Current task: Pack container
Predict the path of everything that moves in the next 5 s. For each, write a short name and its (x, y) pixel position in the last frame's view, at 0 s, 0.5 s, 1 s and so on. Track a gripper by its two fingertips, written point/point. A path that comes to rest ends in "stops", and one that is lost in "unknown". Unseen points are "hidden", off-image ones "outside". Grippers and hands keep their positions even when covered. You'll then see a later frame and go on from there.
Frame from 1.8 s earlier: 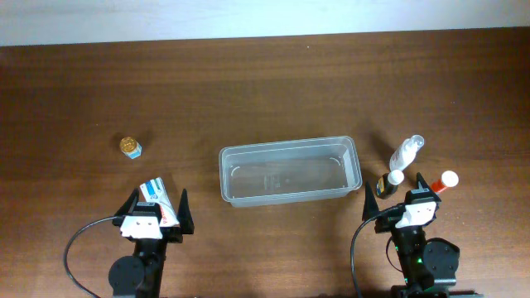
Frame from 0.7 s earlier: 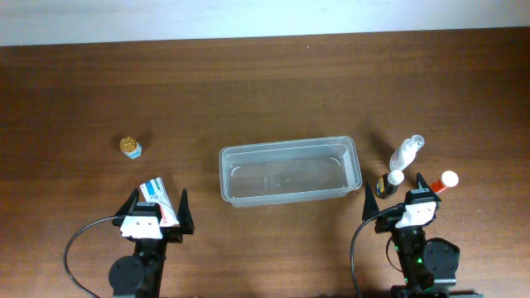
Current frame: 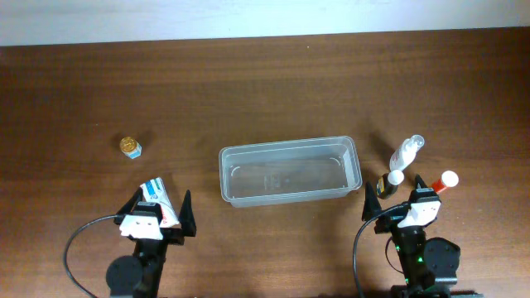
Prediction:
dark bottle with white cap: (389, 184) (389, 184) (389, 184) (389, 184) (389, 184) (389, 184) (389, 184) (389, 184) (388, 180) (359, 156) (343, 159)
robot's left gripper: (144, 189)/(187, 191) (144, 175)/(187, 175) (151, 181)/(192, 178) stops
robot's right gripper: (368, 182)/(410, 178) (383, 170)/(427, 172) (377, 170)/(415, 175) (378, 174)/(404, 179) (380, 176)/(403, 180) (385, 181)/(401, 184) (385, 175)/(400, 178) (388, 177)/(396, 179) (389, 178)/(395, 179) (360, 145)/(366, 145) (343, 152)/(349, 152)

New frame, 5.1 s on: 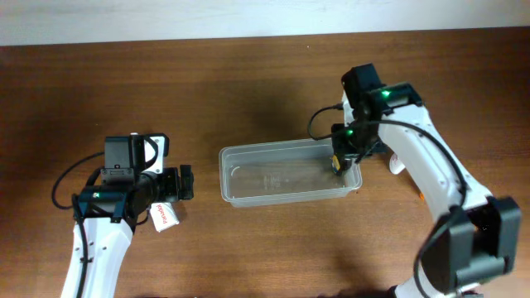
white bottle with clear cap: (406, 155) (406, 155) (406, 155) (406, 155) (406, 155) (406, 156) (391, 162) (363, 175) (354, 181) (353, 177) (351, 172)
robot's right gripper: (342, 153)/(347, 153) (338, 154)/(349, 153) (403, 117)/(436, 124) (400, 140)/(430, 148) (405, 143)/(417, 146) (408, 144)/(414, 145) (398, 150)/(404, 150) (363, 160)/(369, 160) (353, 155)/(359, 154) (352, 149)/(358, 149) (350, 144)/(356, 143)

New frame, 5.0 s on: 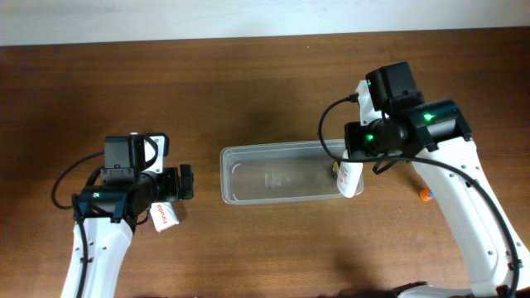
white bottle with clear cap: (351, 172) (351, 166) (351, 165) (347, 171) (337, 176) (333, 175) stops
orange tube with white cap: (439, 185) (439, 185) (439, 185) (439, 185) hidden (438, 186) (437, 187) (436, 188) (404, 160) (358, 142) (336, 150)
robot's right gripper: (350, 144)/(356, 143) (351, 140)/(357, 140) (351, 137)/(357, 136) (350, 155)/(355, 154) (346, 155)/(359, 153) (397, 131)/(426, 140) (439, 172)/(468, 192) (441, 183)/(449, 188) (417, 146)/(425, 149) (353, 137)/(361, 136) (337, 148)/(345, 147)

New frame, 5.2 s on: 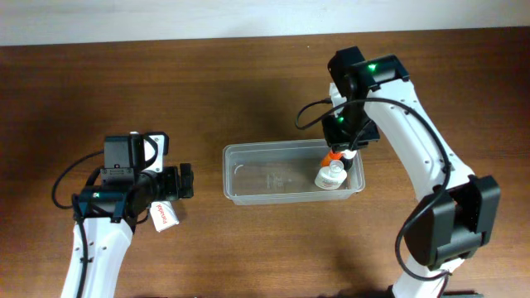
small jar with gold lid: hidden hidden hidden (131, 147) (130, 150) (128, 153) hidden hidden hidden hidden (302, 175)
robot's left gripper: (151, 179)/(192, 176) (151, 179)/(192, 176) (118, 190)/(159, 174) (101, 153)/(137, 135) (123, 158)/(138, 150) (133, 150)/(148, 144) (255, 144)/(272, 148) (283, 162)/(308, 171) (168, 144)/(213, 134) (135, 206)/(168, 180) (153, 216)/(173, 202)
robot's right gripper: (335, 150)/(342, 149) (331, 148)/(349, 146) (406, 120)/(446, 126) (403, 132)/(441, 139) stops

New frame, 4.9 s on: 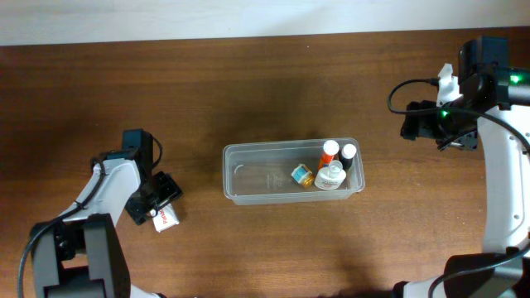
white and blue Panadol box: (160, 204) (158, 205) hidden (210, 159) (209, 157) (205, 150) (239, 144) (263, 169) (262, 177) stops
robot's left gripper: (151, 218)/(175, 201) (152, 206)/(168, 194) (216, 140)/(237, 148) (168, 128)/(207, 138) (184, 151)/(215, 166) (196, 165)/(205, 169) (217, 132)/(225, 139) (249, 175)/(256, 185) (183, 116)/(222, 132) (134, 125)/(181, 126) (131, 191)/(179, 193)
robot's right gripper: (402, 133)/(440, 140) (402, 133)/(440, 140) (402, 133)/(440, 140) (402, 133)/(440, 139) (402, 132)/(440, 139) (402, 132)/(440, 139) (402, 132)/(440, 139) (402, 132)/(440, 139) (395, 121)/(435, 126) (370, 111)/(417, 107) (378, 195)/(423, 197)

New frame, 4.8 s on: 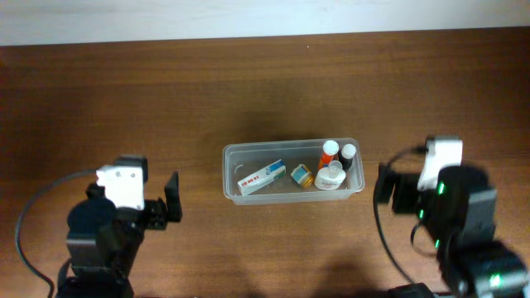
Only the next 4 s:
robot's left gripper: (125, 171)/(175, 173) (133, 203)/(180, 205) (133, 204)/(180, 206) (133, 204)/(180, 206) (133, 204)/(180, 206) (132, 203)/(179, 204) (140, 190)/(185, 191) stops
robot's right gripper: (381, 165)/(430, 165) (373, 205)/(418, 207) (382, 191)/(428, 192) (375, 180)/(419, 179) stops

